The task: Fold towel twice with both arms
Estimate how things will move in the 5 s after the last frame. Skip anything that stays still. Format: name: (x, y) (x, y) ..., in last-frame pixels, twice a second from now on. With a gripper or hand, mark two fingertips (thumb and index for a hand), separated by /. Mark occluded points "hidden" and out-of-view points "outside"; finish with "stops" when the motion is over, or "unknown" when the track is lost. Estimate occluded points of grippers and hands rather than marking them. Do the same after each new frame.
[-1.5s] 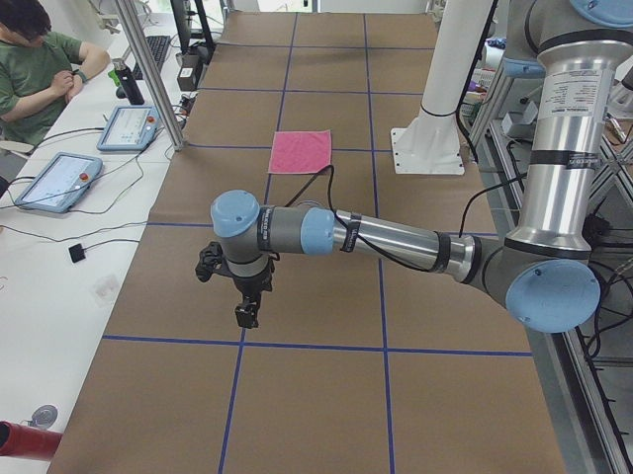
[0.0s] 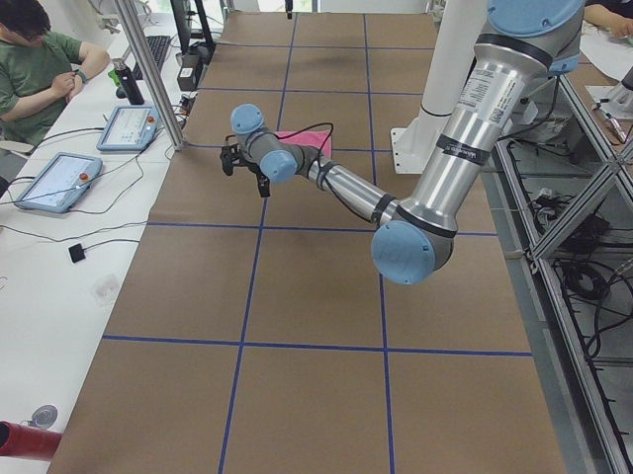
robot's left gripper: (268, 194)/(267, 171) (288, 171)/(283, 149) (303, 165)/(296, 144) (312, 164)/(305, 144) (320, 165)/(314, 146) (328, 168)/(322, 151) (330, 171)/(324, 156) (329, 171)/(325, 161) (328, 170)/(326, 164) stops
robot's right gripper: (293, 18)/(291, 11) (287, 40)/(289, 35) (292, 64)/(296, 60) (300, 83)/(306, 79) (313, 94)/(318, 90) (323, 102)/(327, 98) (327, 106)/(331, 101) (327, 106)/(331, 101) (328, 107)/(332, 101) (329, 108)/(333, 103) (334, 114)/(337, 109)

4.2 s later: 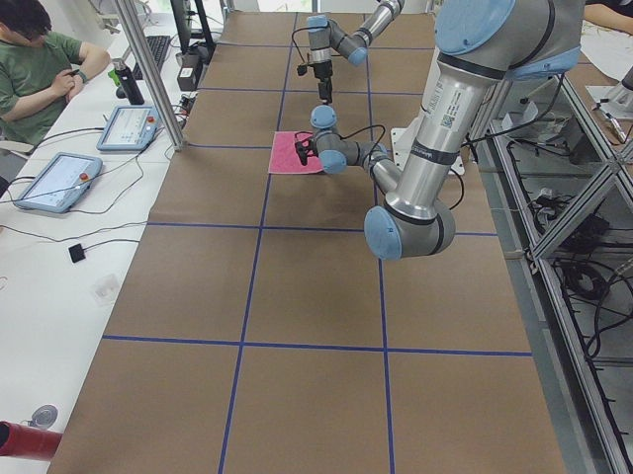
robot's right gripper: (328, 107)/(332, 102) (332, 110)/(335, 104) (334, 117)/(336, 112) (330, 125)/(333, 118) (328, 128)/(331, 122) (327, 131)/(330, 124) (327, 132)/(330, 128) (327, 133)/(330, 129) (329, 132)/(329, 131) (328, 131)/(328, 130) (321, 126)/(321, 126)

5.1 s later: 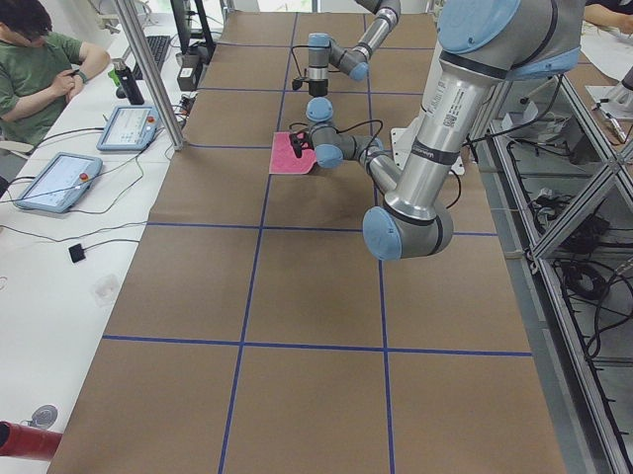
pink and grey towel: (296, 151) (292, 151) (289, 151) (286, 151) stops
robot's left gripper: (321, 159)/(321, 159) (312, 158)/(312, 158) (308, 159)/(308, 159) (301, 159)/(301, 159) (291, 160)/(291, 159) (287, 161)/(287, 160) (285, 159)/(285, 159) (284, 160)/(284, 160) stops
robot's right gripper: (320, 125)/(320, 125) (314, 123)/(314, 123) (307, 121)/(307, 121) (298, 121)/(298, 121) (296, 121)/(296, 121) (291, 120)/(291, 120) (287, 120)/(287, 120) (285, 121)/(285, 121) stops

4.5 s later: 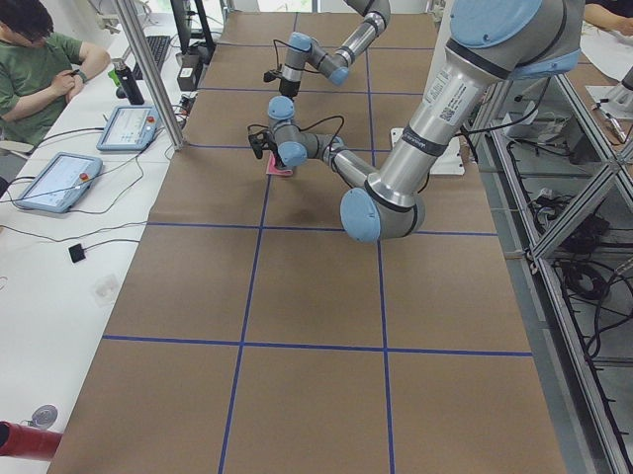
robot's left gripper: (280, 162)/(280, 162) (280, 161)/(279, 161) (280, 161)/(280, 160) (280, 162)/(279, 160) (278, 166)/(271, 150) (278, 160)/(273, 147) (278, 154)/(278, 154) stops
robot's right gripper: (282, 122)/(282, 122) (282, 123)/(282, 123) (283, 124)/(283, 124) (281, 124)/(284, 123) (277, 121)/(284, 117) (279, 122)/(285, 119) (287, 126)/(287, 126) (289, 130)/(289, 130) (284, 128)/(284, 128) (280, 130)/(280, 130) (269, 126)/(269, 126)

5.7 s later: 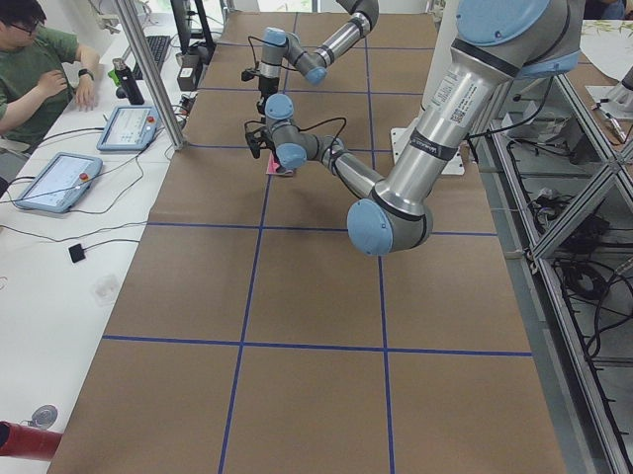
hand on the left: (60, 73)/(67, 82) (90, 77)/(96, 85) (92, 77)/(98, 85) (91, 77)/(97, 85) (92, 74)/(98, 83) stops
hand on the right: (75, 99)/(79, 111) (86, 101)/(91, 110) stops
robot's left gripper: (278, 159)/(278, 159) (282, 163)/(282, 163) (284, 168)/(284, 168) (283, 166)/(283, 166) (280, 168)/(280, 168) (272, 169)/(272, 169) (263, 164)/(263, 164) (263, 160)/(257, 145) (270, 158)/(262, 137) (283, 163)/(271, 146) (295, 163)/(282, 146)
robot's right gripper: (265, 121)/(265, 121) (269, 121)/(269, 121) (269, 120)/(269, 120) (269, 119)/(269, 119) (268, 118)/(268, 118) (268, 117)/(268, 117) (268, 116)/(268, 116) (272, 114)/(274, 113) (275, 111)/(282, 107) (280, 114)/(287, 109) (282, 115)/(288, 109)

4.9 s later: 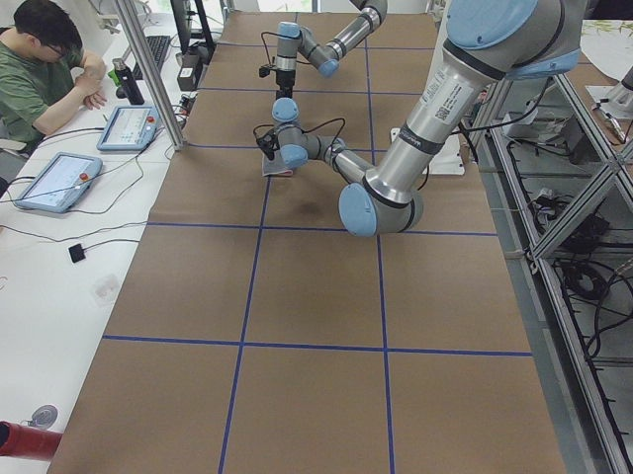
robot's left gripper: (294, 161)/(281, 145) (298, 171)/(285, 155) (302, 174)/(290, 158) (301, 173)/(291, 161) (297, 172)/(290, 164) (288, 169)/(288, 168) (281, 166)/(280, 166) (270, 158)/(270, 158) (264, 146)/(264, 146) (262, 143)/(262, 143) (259, 147)/(259, 147)

